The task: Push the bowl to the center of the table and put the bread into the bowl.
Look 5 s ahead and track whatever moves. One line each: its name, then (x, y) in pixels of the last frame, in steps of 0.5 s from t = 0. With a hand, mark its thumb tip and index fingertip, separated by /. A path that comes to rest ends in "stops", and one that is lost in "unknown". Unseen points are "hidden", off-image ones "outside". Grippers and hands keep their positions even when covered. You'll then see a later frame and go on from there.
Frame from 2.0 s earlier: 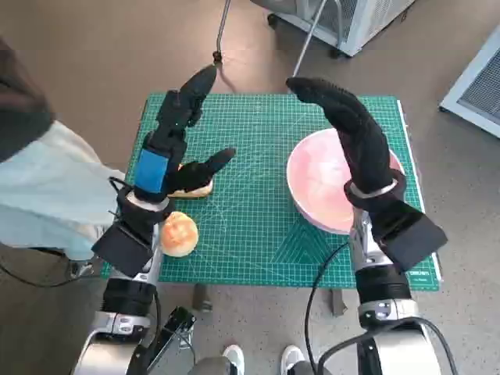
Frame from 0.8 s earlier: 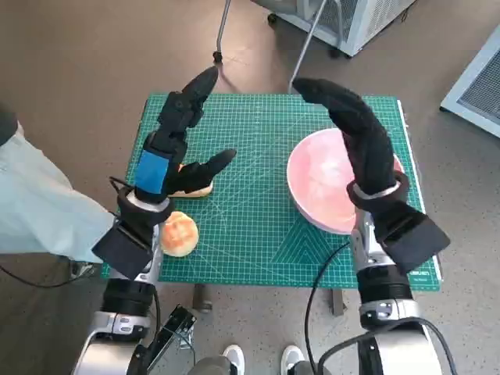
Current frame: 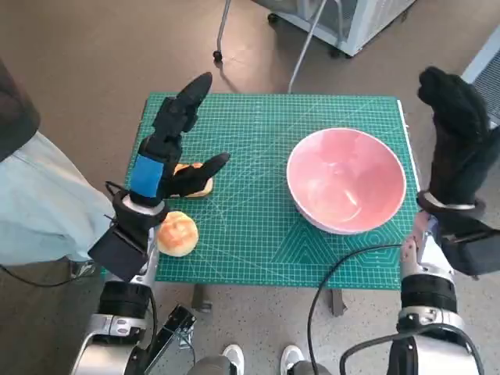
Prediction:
pink bowl: (346, 181) (346, 181) (344, 181) (335, 182) (308, 183) (290, 183) (286, 183) stops
left robot hand: (227, 156)/(209, 75) (228, 159)/(211, 78) (223, 160)/(205, 82) (212, 162)/(192, 85) (205, 164)/(185, 90) (199, 170)/(180, 97) (179, 171)/(161, 101) (155, 164)/(145, 98) (170, 162)/(175, 97) (180, 164)/(192, 105) (181, 182)/(195, 133)
right robot hand: (498, 132)/(430, 73) (498, 144)/(454, 81) (496, 152)/(448, 128) (441, 166)/(406, 154) (410, 148)/(376, 138) (393, 133)/(360, 125) (398, 109)/(363, 100) (416, 77)/(373, 54) (402, 105)/(309, 66) (383, 141)/(291, 88) (381, 142)/(292, 90)

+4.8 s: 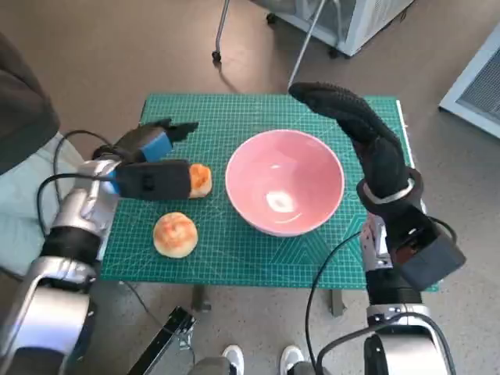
rectangular ridged bread: (184, 180) (184, 180) (184, 180) (181, 173) (181, 152) (228, 137) (275, 123) (276, 160) (279, 182) (283, 193) (286, 197)
left robot hand: (180, 177)/(196, 125) (182, 190)/(194, 145) (184, 198)/(197, 159) (184, 190)/(201, 155) (185, 169)/(199, 135) (228, 157)/(251, 117) (270, 145)/(302, 100) (266, 175)/(304, 140) (254, 187)/(298, 143) (215, 188)/(259, 119) (165, 213)/(205, 136)
right robot hand: (381, 142)/(291, 89) (381, 143)/(293, 90) (382, 143)/(295, 91) (386, 141)/(299, 89) (394, 138)/(306, 86) (392, 138)/(305, 87) (391, 138)/(303, 87) (398, 137)/(308, 87) (404, 138)/(310, 86) (408, 141)/(313, 86) (411, 142)/(315, 86)

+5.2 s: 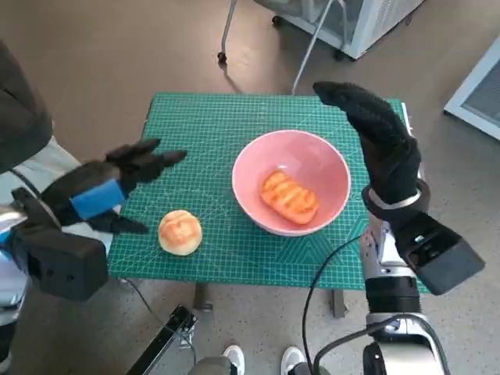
round bread bun: (176, 234) (176, 234) (176, 234) (176, 216) (177, 191) (206, 160) (252, 165) (268, 182) (267, 200) (268, 205) (268, 205)
left robot hand: (147, 230)/(185, 154) (148, 250)/(187, 182) (163, 256)/(200, 201) (166, 237)/(199, 192) (165, 210)/(195, 172) (192, 181)/(228, 141) (237, 184)/(279, 145) (254, 187)/(303, 142) (266, 156)/(303, 101) (267, 124)/(272, 53) (261, 137)/(247, 47)
right robot hand: (412, 141)/(316, 86) (412, 139)/(316, 85) (414, 138)/(317, 83) (419, 136)/(321, 81) (424, 134)/(325, 79) (424, 134)/(323, 80) (425, 135)/(323, 81) (429, 134)/(325, 80) (432, 130)/(327, 78) (442, 121)/(338, 68) (432, 109)/(334, 52)

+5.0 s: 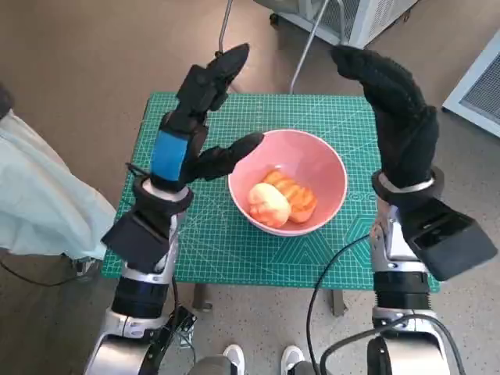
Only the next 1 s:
left robot hand: (261, 137)/(247, 47) (254, 139)/(237, 47) (246, 134)/(228, 41)
right robot hand: (432, 109)/(334, 52) (424, 100)/(324, 49) (414, 100)/(314, 52)

